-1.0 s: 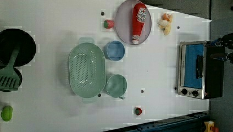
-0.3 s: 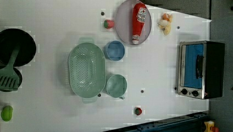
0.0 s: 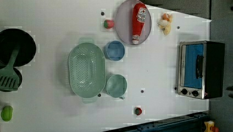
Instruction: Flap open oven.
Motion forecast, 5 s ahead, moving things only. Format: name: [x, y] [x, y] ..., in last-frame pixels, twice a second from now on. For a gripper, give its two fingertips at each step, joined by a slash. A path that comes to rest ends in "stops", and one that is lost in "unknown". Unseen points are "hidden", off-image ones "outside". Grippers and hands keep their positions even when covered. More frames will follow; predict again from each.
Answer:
blue oven door with black handle: [194, 66] [194, 66] [194, 66] [194, 66] [194, 66] [194, 66] [193, 66] [187, 66] [179, 65] [175, 65] [174, 65]
robot gripper: [228, 88]/[228, 95] [216, 80]/[218, 83] [217, 72]/[219, 73] [210, 68]/[211, 70] [204, 67]/[205, 68] [201, 67]/[201, 69] [199, 67]/[200, 69] [186, 67]/[187, 69] [172, 68]/[172, 69] [164, 67]/[165, 69] [165, 61]/[166, 64]

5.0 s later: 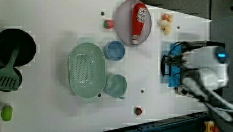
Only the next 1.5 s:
robot gripper: [165, 61]/[166, 63] [203, 58]/[205, 61] [223, 62]/[225, 66] [226, 64]/[228, 68]

